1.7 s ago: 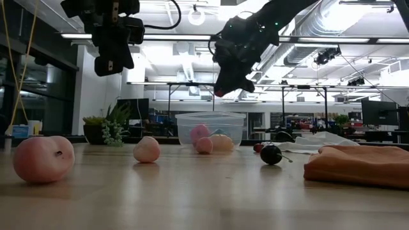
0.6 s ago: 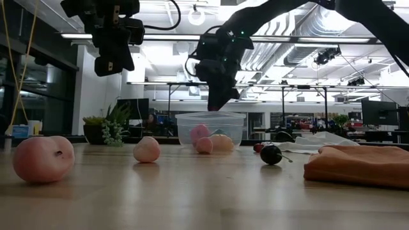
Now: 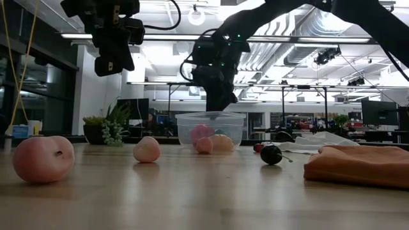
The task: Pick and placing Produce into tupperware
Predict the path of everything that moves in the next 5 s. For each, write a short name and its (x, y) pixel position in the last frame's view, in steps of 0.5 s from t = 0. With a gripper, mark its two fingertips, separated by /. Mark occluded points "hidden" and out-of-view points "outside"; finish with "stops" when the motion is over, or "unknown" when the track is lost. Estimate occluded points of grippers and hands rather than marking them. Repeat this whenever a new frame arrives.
robot's right gripper: (208, 117)/(212, 120) (208, 115)/(213, 118) (215, 86)/(218, 90) (228, 72)/(230, 77) (253, 81)/(252, 87) (255, 106)/(254, 109) (256, 125)/(256, 127) (254, 127)/(256, 130) (258, 140)/(261, 142) (258, 146)/(261, 149) (257, 150)/(260, 151)

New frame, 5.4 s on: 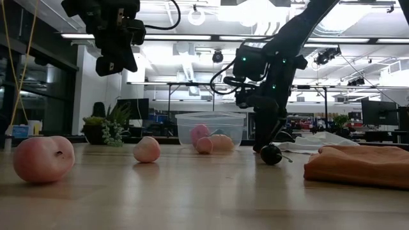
small dark red fruit: (259, 148) (259, 148) (257, 123) hidden hidden hidden hidden hidden hidden (216, 135) hidden
robot's left gripper: (135, 71)/(135, 71) (135, 71)/(135, 71) (135, 71)/(135, 71) (135, 71)/(135, 71) (135, 71)/(135, 71) (135, 71)/(135, 71) (135, 71)/(135, 71) (135, 71)/(135, 71) (138, 71)/(138, 71) (140, 69)/(140, 69) (155, 56)/(155, 56)
robot's right gripper: (258, 151)/(261, 151) (259, 151)/(260, 151) (256, 126)/(257, 129) (239, 83)/(239, 86) (217, 63)/(218, 66) (212, 67)/(213, 70) (210, 94)/(211, 96) (210, 109)/(212, 111) (207, 112)/(209, 114) (207, 111)/(210, 114) (204, 83)/(207, 87)

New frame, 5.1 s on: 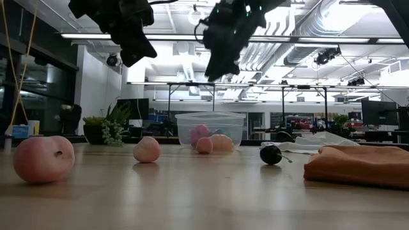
robot's left gripper: (155, 56)/(155, 56) (157, 43)/(157, 43) (153, 33)/(153, 33) (147, 37)/(147, 37) (139, 46)/(139, 46) (124, 64)/(124, 63) (123, 65)/(123, 65) (122, 66)/(122, 66) (121, 66)/(121, 66) stops
robot's right gripper: (206, 77)/(209, 82) (217, 47)/(216, 55) (227, 40)/(226, 48) (238, 39)/(239, 46) (243, 38)/(247, 44) (257, 92)/(262, 100) (257, 110)/(271, 118) (273, 137)/(282, 141) (264, 151)/(275, 154) stops

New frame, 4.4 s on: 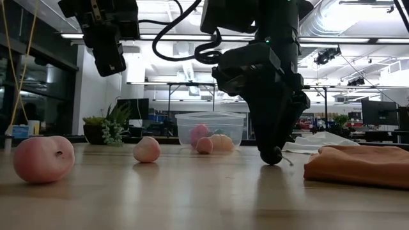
black cherry with stem: (271, 155) (271, 155) (271, 155) (272, 154) (272, 154) (266, 127) (256, 88) (238, 35) (223, 31) (220, 46) (219, 65)
robot's left gripper: (119, 67)/(119, 67) (119, 67)/(119, 67) (116, 68)/(116, 68) (116, 68)/(116, 68) (116, 68)/(116, 68) (116, 68)/(116, 68) (117, 68)/(117, 68) (118, 68)/(118, 68) (135, 60)/(135, 60) (148, 53)/(148, 52) (148, 56)/(148, 56)
robot's right gripper: (268, 152)/(278, 154) (265, 152)/(276, 154) (265, 158)/(276, 159) (268, 160)/(279, 161) (271, 160)/(278, 161) (274, 157)/(280, 158) (251, 90)/(258, 96) (236, 30)/(241, 39) (215, 28)/(219, 36) (215, 42)/(219, 48) (211, 62)/(215, 67)

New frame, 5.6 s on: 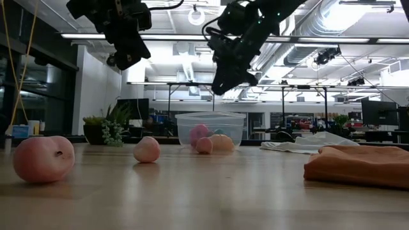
black cherry with stem: (219, 89) (215, 104) (212, 109) (212, 118) (211, 128) (210, 137) stops
robot's left gripper: (148, 57)/(148, 57) (149, 58)/(149, 58) (149, 58)/(149, 58) (149, 58)/(149, 58) (149, 58)/(149, 58) (147, 51)/(147, 51) (131, 45)/(131, 45) (81, 46)/(81, 46) (76, 43)/(61, 30) (80, 22)/outside (76, 51)/(40, 21)
robot's right gripper: (214, 91)/(218, 94) (209, 107)/(214, 110) (208, 109)/(213, 112) (208, 115)/(212, 118) (205, 114)/(212, 118) (202, 95)/(208, 100) (222, 74)/(225, 80) (240, 71)/(243, 78) (267, 77)/(268, 84) (282, 36)/(283, 51) (303, 32)/(304, 49)

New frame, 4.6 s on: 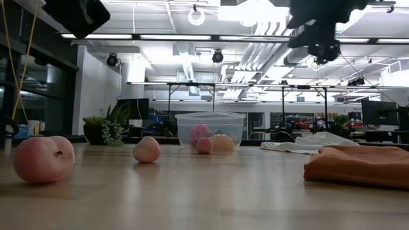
robot's left gripper: (81, 24)/outside (76, 52)/(39, 22) (72, 94)/outside (75, 136)/outside (76, 145)/(1, 131) (84, 143)/(13, 133) (78, 150)/(2, 143) (79, 150)/(2, 143) (81, 151)/(5, 144) (84, 155)/(10, 150) (81, 160)/(5, 155)
robot's right gripper: (289, 31)/(290, 47) (305, 34)/(305, 51) (310, 42)/(310, 57) (312, 46)/(314, 61) (311, 47)/(312, 62) (311, 47)/(312, 62) (310, 49)/(311, 63) (310, 50)/(311, 63) (310, 50)/(311, 64) (311, 53)/(312, 66) (311, 53)/(312, 66)

